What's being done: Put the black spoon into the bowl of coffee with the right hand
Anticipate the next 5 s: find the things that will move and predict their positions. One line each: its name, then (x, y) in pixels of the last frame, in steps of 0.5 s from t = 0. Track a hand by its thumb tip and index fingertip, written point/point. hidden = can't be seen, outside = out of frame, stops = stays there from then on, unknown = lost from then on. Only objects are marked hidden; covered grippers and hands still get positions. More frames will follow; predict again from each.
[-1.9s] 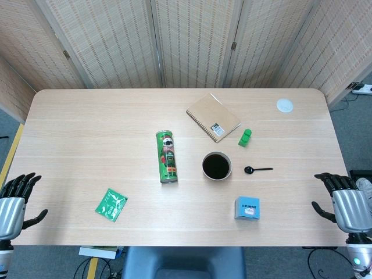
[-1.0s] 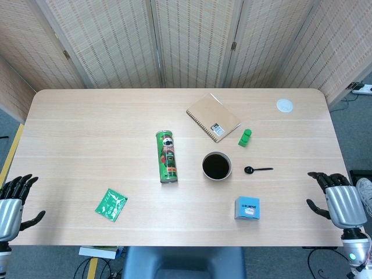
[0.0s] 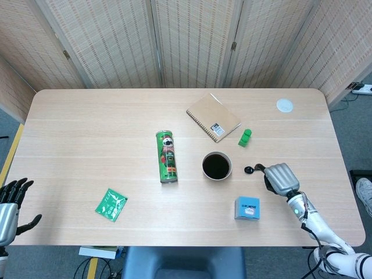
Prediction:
black spoon: (258, 170) (258, 170) (258, 170) (258, 170) (252, 166) (251, 166) (250, 167) (253, 169) (253, 176) stops
left hand: (41, 215)/(33, 181) (40, 216)/(33, 182) (40, 217)/(32, 182) (40, 217)/(31, 183) (39, 217)/(31, 183) (37, 218)/(28, 184) (36, 219)/(27, 185) (36, 220)/(27, 186) (36, 220)/(27, 186) (38, 220)/(30, 186) (39, 221)/(31, 187)
right hand: (266, 177)/(255, 169) (263, 176)/(253, 168) (258, 177)/(249, 169) (256, 179)/(246, 172) (263, 180)/(253, 173) (260, 181)/(251, 173) (258, 183)/(248, 176) (266, 184)/(255, 176) (270, 178)/(261, 169) (263, 177)/(255, 166) (262, 177)/(257, 161)

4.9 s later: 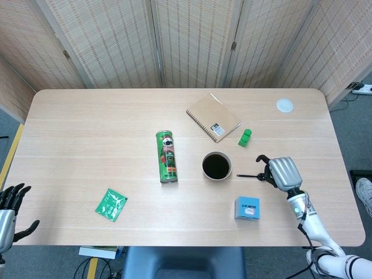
right hand: (263, 176)/(257, 160) (257, 178)/(256, 164) (251, 180)/(251, 168) (247, 180)/(244, 171) (246, 179)/(242, 171) (245, 178)/(242, 172) (244, 177)/(241, 172) (245, 178)/(242, 174) (246, 179)/(243, 174) (247, 177)/(244, 173) (244, 174)/(241, 169)

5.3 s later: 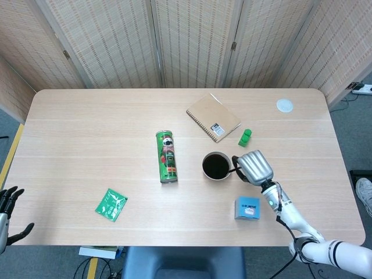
black spoon: (242, 167) (223, 165) (212, 165) (210, 165) (217, 163) (210, 166) (215, 165) (212, 163) (213, 166) (221, 167) (220, 163)
right hand: (238, 172)/(235, 167) (217, 169)/(214, 163) (204, 168)/(202, 163) (202, 167)/(200, 162) (208, 165)/(207, 160) (202, 168)/(200, 162) (208, 167)/(206, 162) (204, 165)/(203, 160) (205, 168)/(204, 162) (213, 169)/(212, 164) (212, 164)/(210, 159)

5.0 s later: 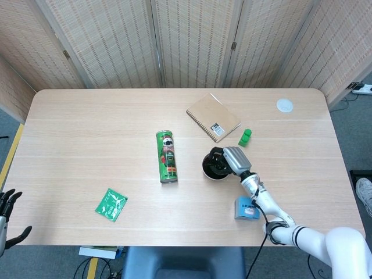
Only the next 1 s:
black spoon: (220, 163) (212, 170) (212, 168)
left hand: (31, 227)/(22, 192) (38, 223)/(30, 189) (51, 218)/(45, 184)
right hand: (212, 164)/(210, 159) (226, 164)/(221, 141) (280, 176)/(277, 159)

